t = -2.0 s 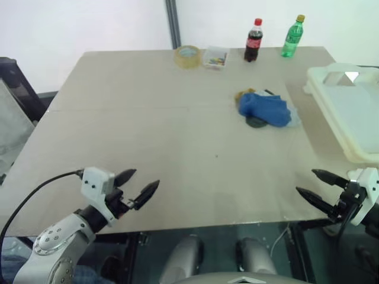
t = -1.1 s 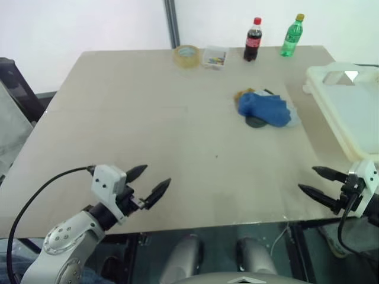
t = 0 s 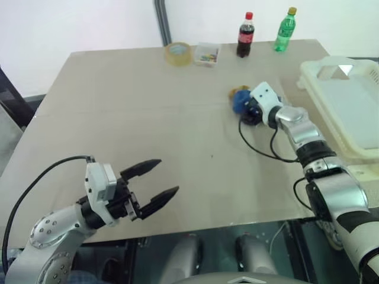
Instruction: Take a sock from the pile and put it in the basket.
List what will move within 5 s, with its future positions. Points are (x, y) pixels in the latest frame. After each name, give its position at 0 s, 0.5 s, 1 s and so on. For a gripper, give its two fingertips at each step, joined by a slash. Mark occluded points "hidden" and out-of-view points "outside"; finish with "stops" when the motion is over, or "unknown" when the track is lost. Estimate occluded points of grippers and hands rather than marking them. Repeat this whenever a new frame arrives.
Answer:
blue ankle sock: (258, 106) (254, 105) (252, 105) (251, 105) (252, 105) (240, 114) (222, 130) (203, 147) (193, 157) (188, 161) (187, 161)
blue ankle sock: (257, 103) (253, 103) (252, 103) (252, 103) (252, 103) (252, 103) (252, 103) (252, 103) (251, 103) stops
left gripper: (162, 160)/(179, 186) (159, 160)/(177, 186) (157, 160)/(176, 185) (150, 156)/(170, 178) stops
right gripper: (242, 109)/(258, 99) (238, 106)/(252, 97) (236, 105)/(249, 96) (235, 105)/(245, 98) (236, 102)/(241, 100) (228, 111)/(230, 109) (211, 130)/(213, 128) (194, 149)/(196, 146) (200, 134)/(206, 127) (217, 106)/(229, 94) (223, 102)/(236, 93)

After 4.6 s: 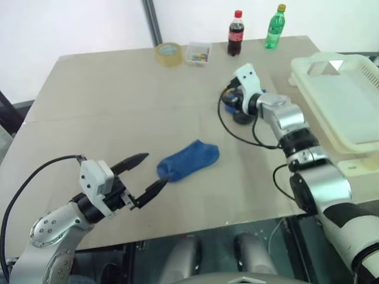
blue ankle sock: (249, 102) (249, 102) (248, 102) (248, 102) (247, 102) (235, 105) (213, 115) (190, 130) (189, 130) (185, 131) (185, 131)
left gripper: (149, 153)/(170, 177) (148, 155)/(168, 179) (146, 157)/(167, 180) (146, 156)/(166, 180) (145, 156)/(167, 178) (146, 156)/(167, 178) (147, 156)/(168, 178) (147, 156)/(168, 178) (141, 140)/(164, 151) (159, 133)/(177, 139) (161, 132)/(175, 138)
right gripper: (221, 99)/(234, 89) (223, 103)/(236, 94) (225, 107)/(238, 98) (226, 109)/(235, 102) (226, 108)/(230, 105) (214, 107)/(216, 105) (191, 119)/(194, 116) (167, 137)/(170, 133) (189, 128)/(197, 121) (207, 132)/(212, 129) (203, 134)/(207, 131)

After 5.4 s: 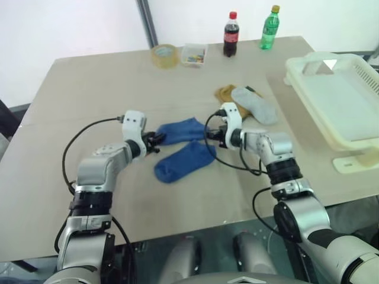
blue ankle sock: (185, 162) (186, 161) (190, 160) (191, 160) (191, 160) (192, 160) (194, 161) (200, 162) (200, 161) (200, 161) (205, 160)
blue ankle sock: (185, 131) (184, 136) (186, 148) (190, 152) (192, 156) (192, 158) (194, 158) (200, 160) (200, 160) (200, 160) (205, 159)
left gripper: (163, 135)/(166, 137) (161, 141)/(163, 142) (161, 155)/(163, 157) (164, 159)/(167, 161) (170, 163)/(173, 165) (174, 164)/(176, 166) (177, 164)/(179, 166) (182, 162)/(184, 164) (178, 156)/(192, 165) (182, 155)/(191, 163) (190, 152)/(191, 157)
right gripper: (204, 134)/(206, 132) (205, 138)/(207, 135) (208, 146)/(210, 144) (214, 150)/(216, 148) (217, 150)/(219, 148) (213, 152)/(216, 148) (205, 156)/(212, 147) (213, 161)/(220, 151) (210, 164)/(217, 152) stops

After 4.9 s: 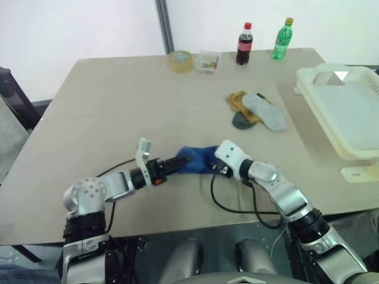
blue ankle sock: (203, 161) (213, 158) (214, 158) (214, 158) (216, 160) (221, 164) (224, 167) (224, 167) (222, 167) (221, 167) (237, 155)
blue ankle sock: (203, 160) (212, 155) (214, 156) (213, 156) (216, 158) (221, 162) (224, 165) (224, 166) (222, 166) (221, 166) (237, 154)
left gripper: (188, 157)/(190, 160) (197, 133)/(196, 147) (205, 137)/(204, 148) (206, 138)/(205, 145) (211, 142)/(210, 146) (220, 149)/(219, 152) (226, 153)/(226, 156) (227, 153)/(227, 156) (227, 153)/(227, 156) (222, 154)/(225, 159) (208, 154)/(219, 179)
right gripper: (210, 164)/(216, 154) (211, 164)/(217, 154) (212, 166)/(217, 153) (211, 166)/(217, 151) (217, 170)/(224, 153) (225, 177)/(233, 161) (224, 171)/(236, 153) (227, 169)/(245, 154) (221, 171)/(227, 166) (218, 172)/(221, 170) (235, 161)/(237, 159)

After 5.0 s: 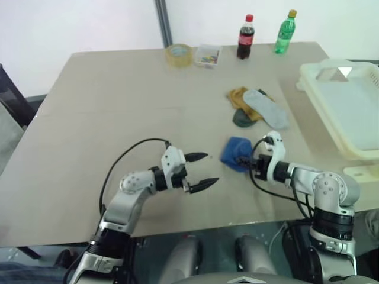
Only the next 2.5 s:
blue ankle sock: (237, 155) (296, 108) (357, 98) (362, 109) (364, 116) (370, 119)
blue ankle sock: (237, 154) (296, 107) (357, 96) (362, 108) (364, 114) (370, 118)
left gripper: (208, 154)/(219, 179) (224, 145)/(236, 170) (252, 122)/(264, 149) (255, 121)/(269, 144) (246, 130)/(261, 151) (221, 150)/(237, 169)
right gripper: (235, 161)/(237, 159) (293, 117)/(295, 114) (354, 104)/(356, 101) (358, 119)/(361, 114) (336, 133)/(344, 123) (278, 155)/(294, 141)

